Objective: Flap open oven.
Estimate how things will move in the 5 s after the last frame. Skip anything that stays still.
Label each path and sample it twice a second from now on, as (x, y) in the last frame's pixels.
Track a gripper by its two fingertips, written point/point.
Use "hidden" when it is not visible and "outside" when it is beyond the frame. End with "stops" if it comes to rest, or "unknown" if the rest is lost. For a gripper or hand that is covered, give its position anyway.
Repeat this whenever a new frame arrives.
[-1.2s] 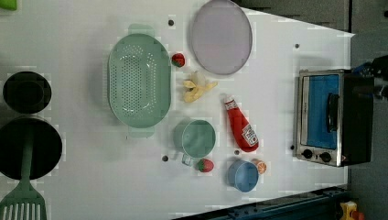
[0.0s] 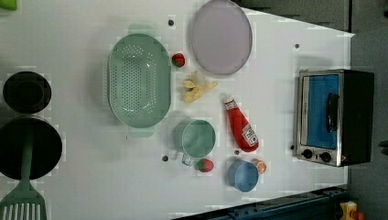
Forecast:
blue oven door with black handle: (322, 112) (322, 112) (322, 112) (322, 112) (322, 112) (322, 112) (322, 112) (317, 112) (305, 112) (292, 111) (290, 111)
robot gripper: (380, 144)/(382, 150) (381, 138)/(382, 143) (382, 132)/(382, 135) (364, 120)/(364, 123) (349, 112)/(349, 115) (340, 112)/(340, 115) (333, 112)/(333, 115) (321, 112)/(321, 115) (297, 113)/(297, 116) (273, 113)/(273, 116) (270, 107)/(270, 110)

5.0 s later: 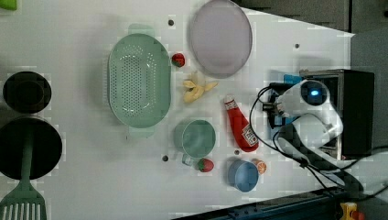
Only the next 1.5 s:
robot gripper: (270, 106)/(270, 109) (307, 90)/(307, 93) (344, 95)/(346, 100) (377, 108)/(381, 115)

